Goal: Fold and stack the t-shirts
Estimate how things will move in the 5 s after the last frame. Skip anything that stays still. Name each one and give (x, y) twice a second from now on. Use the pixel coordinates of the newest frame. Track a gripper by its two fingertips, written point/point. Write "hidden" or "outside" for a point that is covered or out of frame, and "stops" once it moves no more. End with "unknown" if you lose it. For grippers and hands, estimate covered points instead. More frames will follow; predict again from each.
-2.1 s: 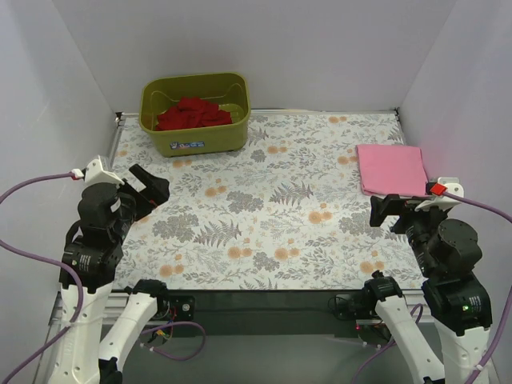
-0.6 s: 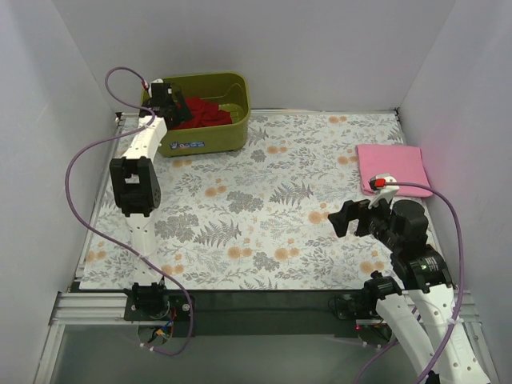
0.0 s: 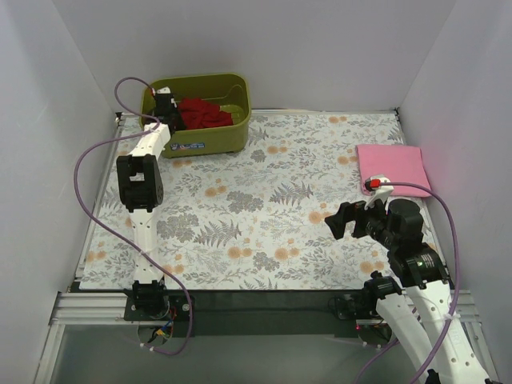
red t-shirt: (196, 116) (195, 105) (223, 90) (250, 151) (275, 232) (280, 248) (280, 248) (280, 248) (280, 248) (280, 247) (276, 243)
robot's left gripper: (181, 130)/(183, 129) (182, 92)/(185, 91) (207, 54)/(209, 53) (255, 67)/(256, 68) (237, 137)/(255, 131) (181, 156)/(199, 145) (167, 151)/(183, 139) (168, 158)/(187, 144) (200, 212)/(222, 203) (208, 243)/(230, 236) (220, 241)/(222, 240)
robot's right gripper: (326, 217)/(352, 209) (325, 218)/(351, 210) (325, 218)/(350, 210) (330, 213)/(357, 204) (334, 210)/(362, 202) (332, 213)/(360, 205) (317, 224)/(339, 214) (312, 228)/(331, 221) (300, 224)/(315, 222) (293, 212)/(303, 211) (289, 185)/(290, 185)

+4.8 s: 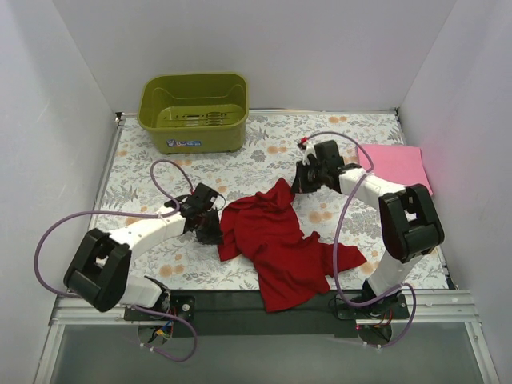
red t-shirt: (280, 246) (269, 235) (266, 235) (268, 231) (274, 212) (274, 212) (275, 209) (276, 206) (277, 202) (279, 199) (279, 198)
robot's left gripper: (221, 242)/(223, 242) (201, 224)/(204, 223) (197, 226)/(200, 225) (198, 221)/(201, 220) (193, 218)/(196, 217) (196, 217)/(198, 216) (196, 221)/(199, 219) (194, 219)/(196, 217) (185, 209)/(187, 208) (187, 207)/(190, 206) (190, 208)/(193, 207)
robot's right gripper: (290, 191)/(291, 191) (266, 157)/(279, 152) (310, 241)/(322, 237) (317, 248)/(318, 247) (330, 129)/(350, 126) (325, 234)/(342, 231) (321, 223)/(332, 223) (326, 211)/(327, 211) (343, 105)/(357, 106) (332, 212)/(346, 212) (354, 231)/(364, 234)

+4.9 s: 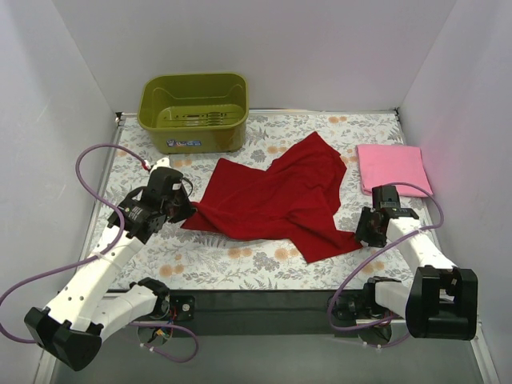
red t-shirt: (279, 198) (279, 198) (279, 198) (280, 195) (281, 192) (282, 191) (283, 193) (283, 193) (283, 191) (283, 185) (281, 182)
robot's left gripper: (192, 208)/(195, 207) (194, 209)/(196, 208) (193, 209)/(196, 208) (193, 211)/(196, 210) (192, 215)/(194, 214) (178, 216)/(190, 209) (183, 227)/(193, 220) (188, 225)/(196, 219) (194, 223)/(197, 222) (174, 177)/(176, 175) (180, 204)/(182, 202)
robot's right gripper: (358, 240)/(369, 244) (356, 241)/(366, 244) (354, 241)/(363, 244) (355, 241)/(356, 241) (367, 204)/(368, 205) (376, 204)/(377, 204) (369, 204)/(370, 205) (366, 206)/(367, 206) (365, 206)/(366, 207) (374, 182)/(375, 182) (373, 184)/(374, 184)

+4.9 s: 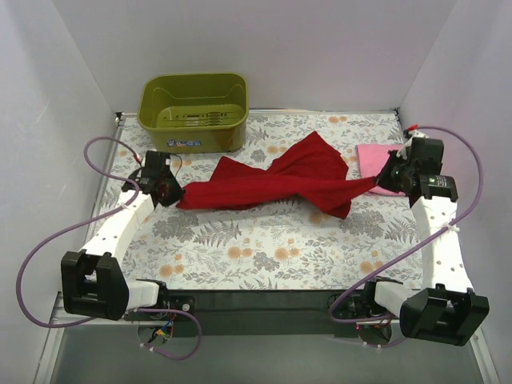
red t-shirt: (282, 179) (277, 195) (277, 195) (277, 195) (275, 157) (272, 118) (272, 148) (271, 196) (274, 206) (267, 206) (266, 212)
robot's left gripper: (179, 197)/(181, 195) (181, 239)/(188, 233) (175, 247)/(190, 235) (185, 244)/(190, 241) (185, 198)/(188, 197) (156, 66)/(159, 64) (82, 52)/(84, 50) (115, 61)/(118, 59) (175, 141)/(178, 139) (174, 164)/(176, 163) (169, 155)/(171, 153)
robot's right gripper: (376, 178)/(377, 178) (363, 205)/(364, 206) (362, 204)/(363, 205) (360, 203)/(361, 204) (366, 185)/(367, 186) (423, 61)/(424, 61) outside (483, 47)/(485, 47) (378, 91)/(379, 91) (351, 120)/(352, 120) (354, 130)/(355, 130)

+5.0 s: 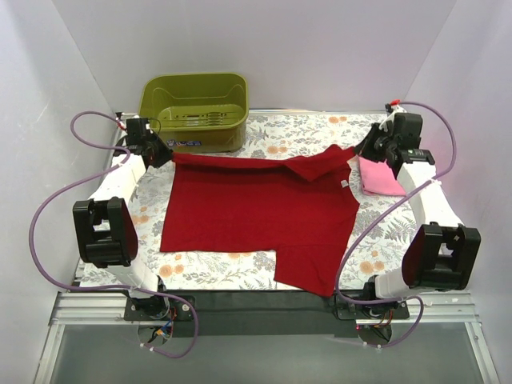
red t-shirt: (266, 212) (265, 214) (264, 216) (264, 221) (263, 226) stops
robot's left gripper: (170, 157)/(172, 156) (174, 188)/(179, 183) (170, 194)/(188, 178) (186, 235)/(200, 217) (177, 249)/(190, 228) (168, 218)/(183, 203) (170, 214)/(184, 201) (175, 209)/(181, 204) (177, 204)/(179, 203) (178, 203)/(180, 202) (175, 180)/(177, 178)
robot's right gripper: (354, 149)/(355, 149) (344, 199)/(349, 202) (317, 205)/(328, 207) (308, 242)/(321, 245) (312, 253)/(327, 257) (342, 197)/(351, 200) (341, 202)/(350, 206) (340, 203)/(349, 207) (338, 215)/(346, 218) (336, 221)/(340, 223) (340, 193)/(341, 194)

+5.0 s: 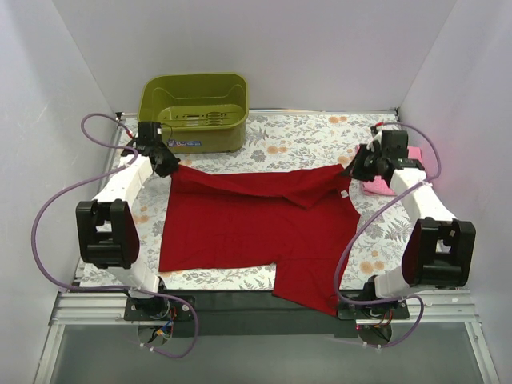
red t-shirt: (262, 226) (262, 214) (262, 214) (262, 220) (262, 224) stops
robot's left gripper: (175, 170)/(177, 168) (168, 153)/(170, 151) (169, 143)/(171, 141) (173, 154)/(175, 153) (171, 162)/(173, 160) (175, 195)/(178, 193) (171, 210)/(182, 200) (172, 207)/(180, 197) (172, 199)/(174, 197) (165, 187)/(167, 185) (160, 204)/(176, 191)
robot's right gripper: (342, 173)/(343, 173) (349, 134)/(350, 135) (345, 134)/(345, 134) (343, 150)/(344, 151) (346, 154)/(347, 155) (345, 187)/(346, 187) (346, 196)/(347, 197) (347, 195)/(347, 195) (348, 190)/(348, 191) (348, 193)/(349, 193) (347, 203)/(353, 206)

